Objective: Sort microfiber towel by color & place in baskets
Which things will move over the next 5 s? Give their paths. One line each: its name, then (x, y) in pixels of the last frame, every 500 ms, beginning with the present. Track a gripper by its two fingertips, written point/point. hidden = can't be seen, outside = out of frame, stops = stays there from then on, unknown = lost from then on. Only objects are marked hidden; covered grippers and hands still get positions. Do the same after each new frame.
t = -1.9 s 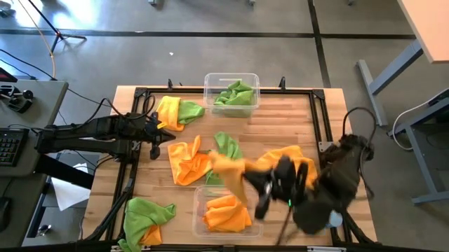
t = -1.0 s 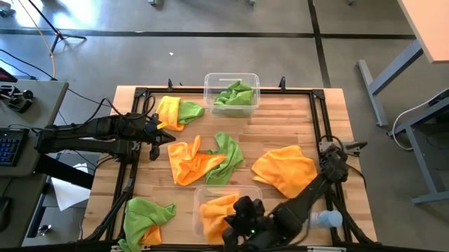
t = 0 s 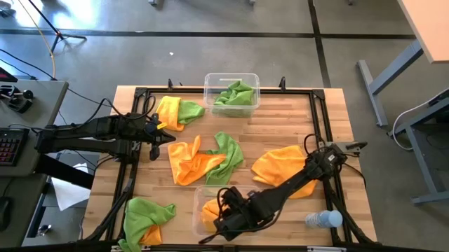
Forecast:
robot's left gripper: (175, 139)/(175, 139) (175, 139)/(175, 139) (175, 139)/(175, 139) (176, 139)/(176, 139) (178, 137)/(178, 137) (186, 133)/(186, 133) (187, 140)/(187, 140) (172, 179)/(172, 179) (161, 195)/(161, 195) (149, 203)/(153, 208) (149, 205)/(150, 211)
robot's right gripper: (228, 213)/(232, 209) (244, 201)/(249, 196) (237, 169)/(237, 169) (231, 153)/(231, 153) (242, 149)/(242, 149) (264, 142)/(264, 142) (270, 140)/(270, 140) stops

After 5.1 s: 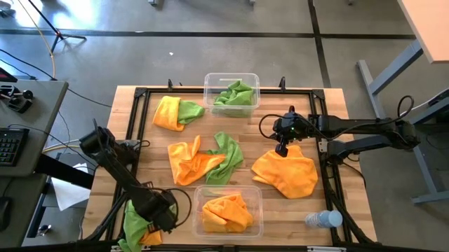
green microfiber towel: (143, 220) (143, 220) (143, 220) (142, 220) (139, 221) (143, 218) (156, 198) (173, 154) (191, 110) (211, 76) (228, 75)
orange microfiber towel: (149, 232) (149, 232) (149, 232) (149, 232) (149, 232) (152, 229) (159, 219) (162, 208) (165, 198) (168, 190) (168, 190)
robot's left gripper: (149, 207)/(149, 210) (143, 202)/(143, 202) (146, 202)/(148, 206) (138, 201)/(141, 208) (134, 208)/(134, 209) (139, 192)/(139, 192) (162, 167)/(162, 167) (168, 124)/(168, 124) (177, 73)/(177, 73) (211, 34)/(211, 34) (230, 30)/(230, 30)

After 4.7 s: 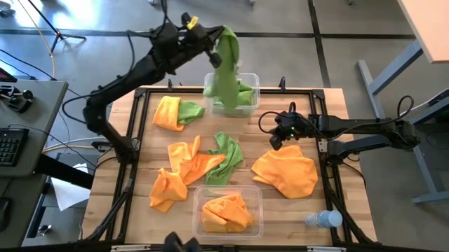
green microfiber towel: (225, 73) (230, 77) (228, 89) stops
robot's left gripper: (224, 27)/(224, 27) (230, 43)/(230, 43) (229, 74)/(229, 74) (231, 89)/(231, 89) (237, 88)/(238, 88) (236, 83)/(240, 84) (230, 96)/(231, 97) (231, 114)/(231, 114) (224, 130)/(224, 130) (197, 137)/(197, 137) (187, 146)/(187, 146)
robot's right gripper: (269, 132)/(269, 132) (270, 130)/(270, 130) (270, 130)/(270, 130) (271, 131)/(271, 131) (271, 132)/(271, 132) (271, 133)/(271, 133) (272, 135)/(272, 135) (275, 136)/(275, 136) (280, 145)/(280, 145) (287, 157)/(287, 157) (283, 171)/(288, 168)

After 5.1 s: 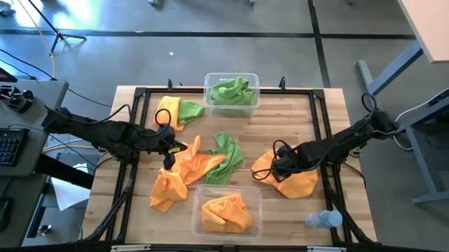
orange microfiber towel: (287, 172) (287, 172) (279, 170) (270, 164) (273, 175) (280, 179) (280, 180) (275, 178) (256, 167) (242, 172) (225, 207)
orange microfiber towel: hidden hidden hidden (266, 176) (265, 181) (269, 181) (269, 181) (266, 180) (252, 179) stops
robot's right gripper: (284, 171)/(289, 168) (288, 171)/(289, 171) (290, 163)/(290, 163) (277, 159)/(277, 159) (295, 167)/(295, 167) (302, 169)/(302, 169) (296, 170)/(298, 170) (290, 170)/(291, 170) (275, 154)/(275, 154) (255, 160)/(255, 160) (234, 193)/(234, 193)

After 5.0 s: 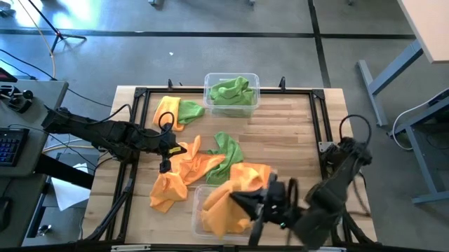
robot's right gripper: (234, 193)/(234, 193) (226, 207)/(226, 207) (224, 214)/(224, 214) (224, 215)/(224, 215) (218, 219)/(218, 219) (226, 217)/(226, 217) (231, 224)/(231, 224) (230, 214)/(235, 214) (210, 198)/(211, 198) (220, 216)/(220, 216) (232, 227)/(232, 227)

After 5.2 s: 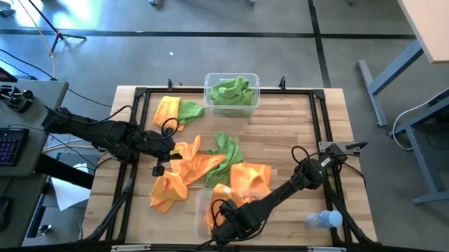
robot's left gripper: (182, 158)/(182, 158) (182, 158)/(182, 158) (182, 158)/(182, 158) (182, 158)/(182, 158) (185, 158)/(185, 158) (187, 149)/(187, 149) (188, 142)/(188, 142) (193, 130)/(193, 130) (191, 116)/(192, 117) (189, 113)/(191, 117) (187, 114)/(187, 114)
robot's right gripper: (232, 227)/(232, 227) (227, 225)/(227, 225) (224, 223)/(224, 223) (226, 214)/(227, 214) (239, 178)/(239, 178) (252, 157)/(252, 157) (268, 153)/(268, 153) (272, 143)/(272, 143) (273, 135)/(273, 135) (275, 129)/(275, 129) (276, 128)/(276, 128)

